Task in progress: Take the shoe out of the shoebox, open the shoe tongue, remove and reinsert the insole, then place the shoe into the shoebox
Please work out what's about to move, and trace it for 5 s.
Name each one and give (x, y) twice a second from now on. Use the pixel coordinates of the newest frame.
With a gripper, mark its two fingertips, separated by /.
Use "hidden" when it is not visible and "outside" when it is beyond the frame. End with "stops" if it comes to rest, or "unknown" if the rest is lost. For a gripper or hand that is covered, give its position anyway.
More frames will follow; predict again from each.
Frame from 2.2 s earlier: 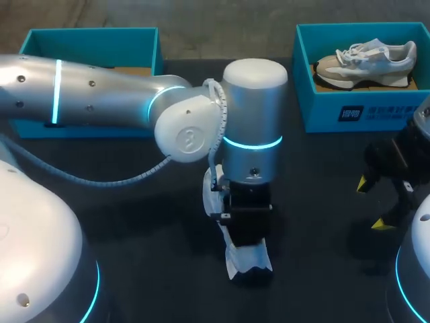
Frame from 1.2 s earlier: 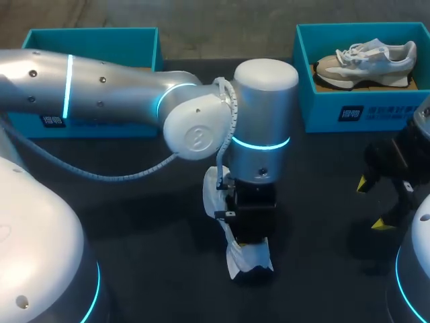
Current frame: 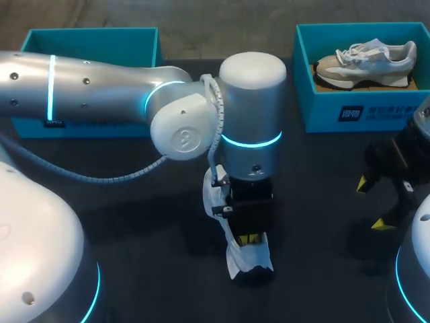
robot's left gripper: (247, 242)/(247, 242) (245, 227)/(245, 227) (242, 223)/(241, 224) (253, 221)/(229, 225) (258, 216)/(221, 224) (253, 209)/(216, 218) (252, 197)/(215, 207) (248, 180)/(212, 191) (235, 173)/(217, 179) (234, 183)/(224, 186) (238, 204)/(228, 207)

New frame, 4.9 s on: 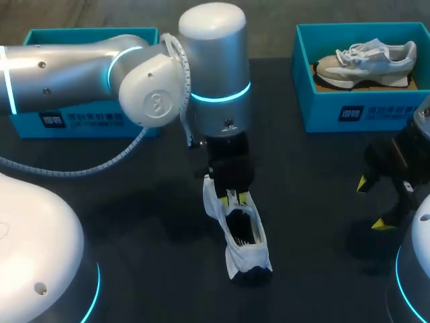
robot's left gripper: (237, 201)/(228, 203) (242, 202)/(232, 204) (244, 211)/(233, 214) (247, 197)/(225, 208) (246, 188)/(212, 210) (252, 207)/(233, 238) (244, 209)/(246, 244) (243, 232)/(249, 267) (245, 240)/(253, 273) (251, 251)/(259, 284) (253, 258)/(264, 291)

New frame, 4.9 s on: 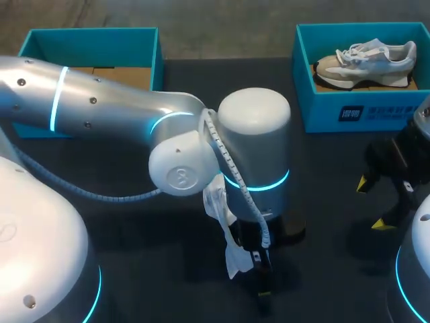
white sneaker with black logo: (238, 225) (238, 225) (237, 219) (230, 195) (216, 158) (199, 120) (166, 82) (134, 53) (102, 37) (71, 21) (58, 17)
robot's left gripper: (254, 258)/(264, 292) (253, 263)/(260, 282) (254, 266)/(256, 271) (250, 248)/(251, 253) (224, 201)/(223, 206) (202, 172)/(202, 176) (178, 137)/(177, 141) (117, 78)/(116, 81) (80, 57)/(79, 60) (58, 46)/(57, 49) (38, 42)/(36, 44)

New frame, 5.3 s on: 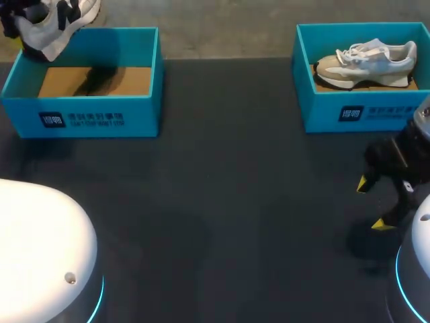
white sneaker with black logo: (59, 20) (60, 25) (59, 29) (62, 38) (68, 45) (74, 51) (82, 64) (86, 74) (86, 84) (88, 90) (92, 94)
robot's left gripper: (25, 44)/(21, 46) (15, 46)/(10, 47) (1, 38)/outside (0, 40)/outside (4, 38)/outside (19, 46)/(14, 44) (29, 57)/(24, 56) (32, 67)/(28, 66) (31, 81)/(26, 80) (33, 89)/(29, 88) (40, 94)/(36, 93)

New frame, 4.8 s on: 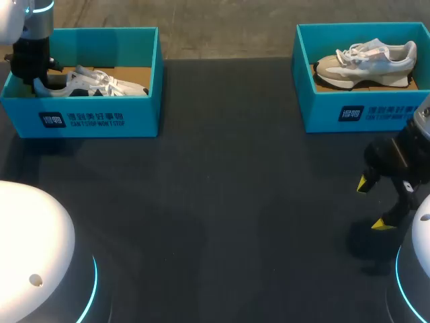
robot's left gripper: (39, 92)/(34, 91) (42, 97)/(38, 96) (48, 97)/(34, 94) (56, 84)/(25, 81) (49, 69)/(18, 67) (36, 61)/(2, 59) (29, 64)/outside stops
robot's right gripper: (375, 227)/(362, 194) (375, 227)/(362, 194) (375, 227)/(362, 194) (375, 227)/(362, 194) (375, 227)/(362, 194) (375, 227)/(362, 194) (375, 227)/(362, 194) (375, 221)/(363, 188) (371, 178)/(367, 147) (359, 133)/(369, 112) (353, 123)/(363, 104)

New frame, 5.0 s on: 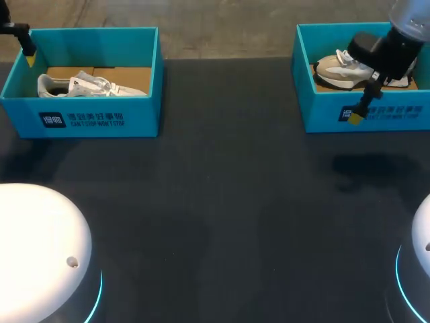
robot's right gripper: (353, 123)/(363, 104) (380, 88)/(404, 76) (383, 76)/(415, 72) (385, 57)/(417, 53) (381, 50)/(413, 44) (389, 47)/(421, 40) (391, 48)/(417, 42) (398, 48)/(419, 43) (403, 50)/(419, 47) (404, 53)/(421, 49) (403, 58)/(420, 54)

